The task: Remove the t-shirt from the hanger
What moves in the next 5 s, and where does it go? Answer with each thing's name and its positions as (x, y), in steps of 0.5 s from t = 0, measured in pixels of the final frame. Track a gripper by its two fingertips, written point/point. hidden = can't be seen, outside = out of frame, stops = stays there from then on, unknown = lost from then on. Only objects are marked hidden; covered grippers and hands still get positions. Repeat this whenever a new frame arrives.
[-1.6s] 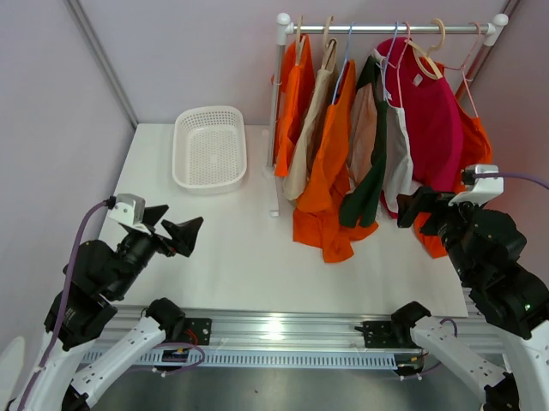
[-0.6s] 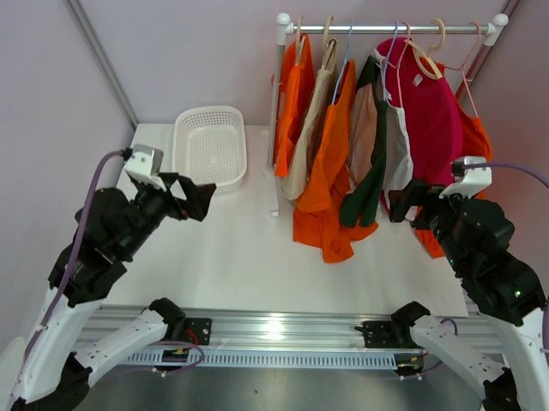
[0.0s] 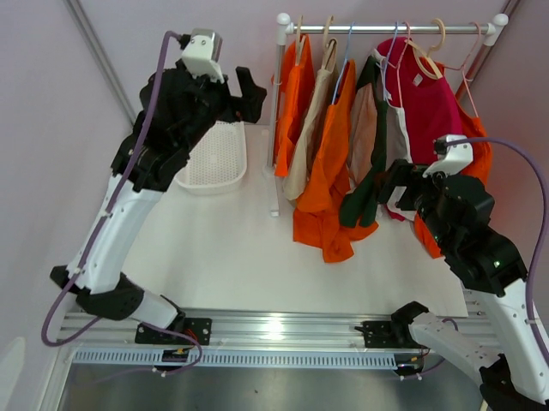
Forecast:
bright orange t-shirt: (293, 104) (293, 104) (293, 104) (293, 104) (290, 104) (289, 103) (288, 100) (285, 99) (264, 119) (237, 161) (233, 174)
beige plastic hanger: (297, 70) (297, 70) (297, 70) (297, 70) (295, 70) (293, 67) (292, 63) (287, 59) (261, 70) (226, 104) (220, 115)
robot's left gripper: (227, 84)/(265, 91) (263, 62)/(298, 70) (279, 54)/(310, 60) (289, 46)/(309, 50) (293, 39)/(302, 40) (301, 38)/(301, 38) (303, 36)/(303, 36) (296, 21)/(296, 21) (277, 21)/(277, 21) (227, 44)/(227, 44) (187, 69)/(187, 69)
robot's right gripper: (375, 174)/(412, 175) (363, 157)/(399, 159) (364, 153)/(401, 154) (367, 153)/(405, 154) (368, 153)/(405, 154) (367, 153)/(405, 154) (364, 155)/(401, 155) (360, 156)/(396, 155) (348, 143)/(383, 141) (342, 144)/(376, 140) (312, 165)/(341, 152)

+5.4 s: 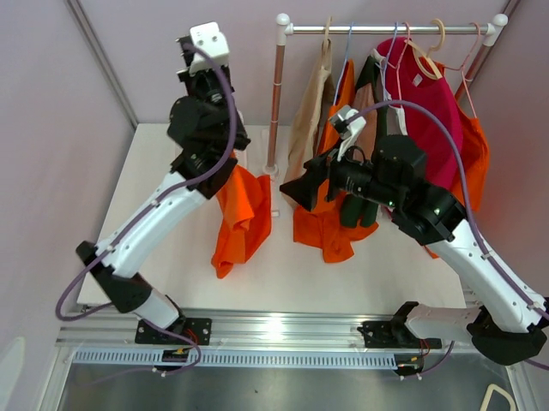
bright orange t-shirt: (230, 184) (227, 176) (225, 171) (234, 173) (244, 175) (261, 182) (279, 189) (286, 195) (273, 203) (251, 206) (219, 200)
beige plastic hanger: (214, 124) (214, 111) (216, 115) (216, 106) (216, 97) (217, 96) (217, 96) (216, 96) (209, 101) (181, 131) (148, 177)
robot's left gripper: (193, 54)/(193, 54) (197, 44)/(197, 44) (204, 50)/(204, 50) (205, 55)/(205, 54) (195, 36)/(196, 36) (192, 36)/(192, 36) (194, 37)/(194, 36) (195, 38)/(195, 38) (196, 40)/(196, 40) (190, 53)/(190, 53) (144, 95)/(144, 95)
robot's right gripper: (280, 186)/(303, 165) (267, 209)/(286, 180) (252, 201)/(268, 175) (257, 191)/(257, 191) (294, 213)/(294, 213) (328, 220)/(328, 220) (364, 215)/(364, 215) (379, 214)/(379, 214) (307, 230)/(307, 230) (262, 225)/(262, 225) (242, 233)/(265, 216)

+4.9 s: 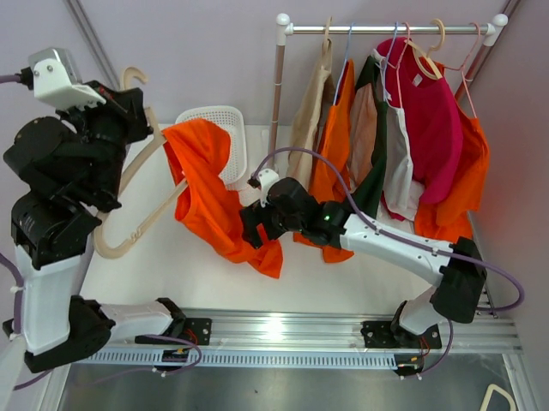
bright orange t-shirt: (218, 197) (223, 212) (226, 219) (231, 217) (233, 216) (233, 225) (226, 238) stops
beige plastic hanger: (144, 176) (164, 181) (169, 187) (158, 205) (142, 221) (148, 227) (150, 229) (155, 210) (194, 173) (244, 136) (278, 101)
robot's left gripper: (141, 88)/(141, 88) (173, 110)/(173, 110) (172, 112)/(172, 112) (154, 122)/(154, 122) (121, 138)/(121, 138) (148, 148)/(148, 148) (151, 146)/(151, 146) (145, 131)/(145, 131) (186, 94)/(186, 94) (261, 74)/(261, 74) (294, 41)/(294, 41)
robot's right gripper: (244, 236)/(267, 220) (224, 220)/(241, 200) (214, 216)/(219, 211) (232, 193)/(232, 193) (234, 177)/(234, 177) (215, 180)/(215, 180) (234, 220)/(234, 220) (244, 224)/(264, 213) (254, 256)/(273, 241) (276, 267)/(294, 250) (287, 266)/(307, 249)

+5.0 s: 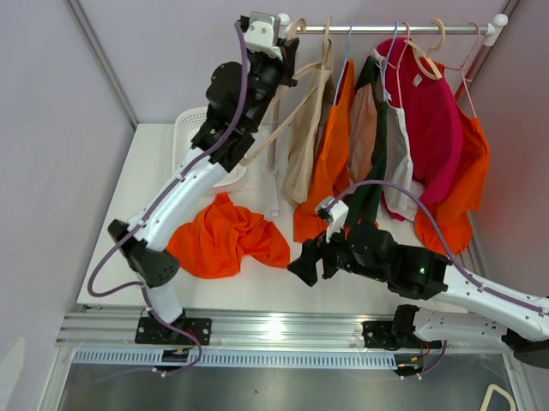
bright orange t-shirt: (225, 239) (225, 239) (225, 239) (225, 239) (225, 239) (225, 239) (225, 239) (225, 239) (225, 239) (226, 241) (240, 229)
beige plastic hanger: (280, 98) (298, 90) (307, 79) (307, 84) (303, 87) stops
robot's left gripper: (296, 39)/(296, 39) (310, 34)/(311, 34) (314, 25)/(314, 25) (310, 33)/(310, 33) (304, 45)/(315, 48) (243, 32)/(275, 37) (207, 97)/(247, 107) (216, 198)/(245, 210) (217, 226)/(245, 233) (237, 235)/(237, 235) (235, 209)/(235, 209)
robot's right gripper: (288, 266)/(308, 249) (298, 266)/(318, 249) (299, 267)/(320, 250) (299, 266)/(320, 249) (298, 266)/(319, 249) (298, 237)/(322, 222) (317, 152)/(349, 149) (326, 92)/(357, 92) (338, 85)/(368, 86) (335, 78)/(364, 79) (333, 79)/(357, 79)

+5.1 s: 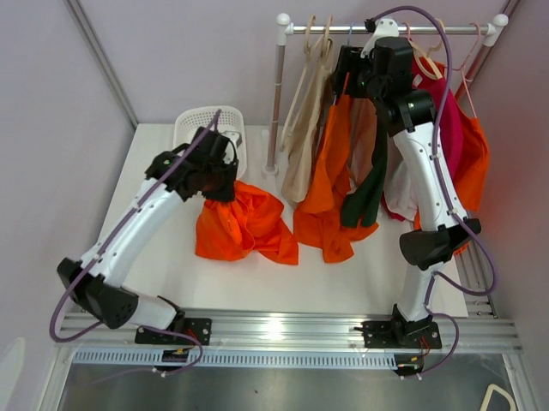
bright orange t-shirt: (244, 224) (224, 181) (202, 127) (182, 105) (195, 113) (204, 113) (206, 136) (208, 153) stops
long orange t-shirt: (331, 184) (331, 184) (331, 182) (335, 173) (339, 166) (342, 156) (350, 155) (357, 157) (363, 171) (361, 197) (346, 209)
light blue wire hanger: (342, 81) (342, 81) (342, 81) (343, 79) (349, 74) (359, 67) (372, 69) (382, 73) (390, 93) (395, 122) (379, 136)
robot's left gripper: (233, 199)/(233, 199) (202, 139)/(202, 139) (186, 75)/(186, 75) (166, 45)/(166, 45) (196, 58)/(196, 58) (192, 43)/(192, 43) (201, 106)/(201, 106) (189, 153)/(212, 140) (169, 115)/(200, 100) (198, 160)/(234, 160) (242, 207)/(275, 228)
robot's right gripper: (333, 78)/(358, 78) (340, 66)/(357, 66) (333, 68)/(344, 67) (336, 67)/(336, 67) (344, 59)/(344, 59) (358, 47)/(358, 47) (374, 49)/(374, 49) (377, 58)/(377, 58) (386, 80)/(386, 80) (395, 114)/(395, 114) (378, 130)/(378, 130)

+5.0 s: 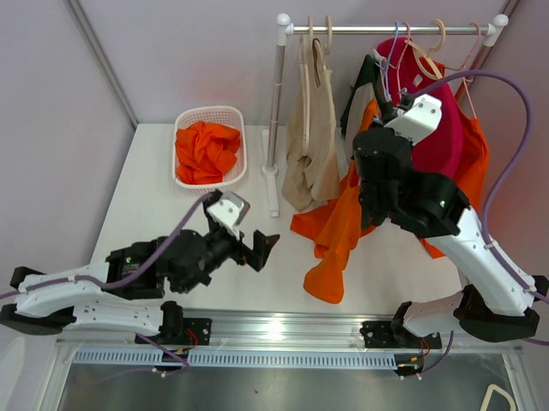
long orange t-shirt: (345, 210) (338, 205) (334, 201) (333, 198) (333, 199) (334, 207) (332, 202) (331, 193) stops
light blue wire hanger: (377, 137) (371, 128) hidden hidden hidden (347, 133) (345, 129) stops
robot's left gripper: (246, 210)/(278, 233) (273, 234)/(300, 268) (288, 240)/(316, 274) (289, 235)/(314, 257) (315, 256)/(316, 258) (315, 280)/(315, 280) (305, 328)/(305, 328) (270, 245)/(300, 269) (290, 241)/(317, 268) (311, 243)/(318, 250) (320, 265)/(320, 265)
robot's right gripper: (376, 131)/(376, 131) (364, 122)/(364, 122) (354, 121)/(354, 121) (348, 121)/(348, 121) (348, 119)/(348, 119) (356, 112)/(356, 112) (358, 99)/(358, 99) (345, 103)/(345, 103) (348, 103)/(348, 103) (346, 105)/(346, 105) (351, 103)/(351, 103)

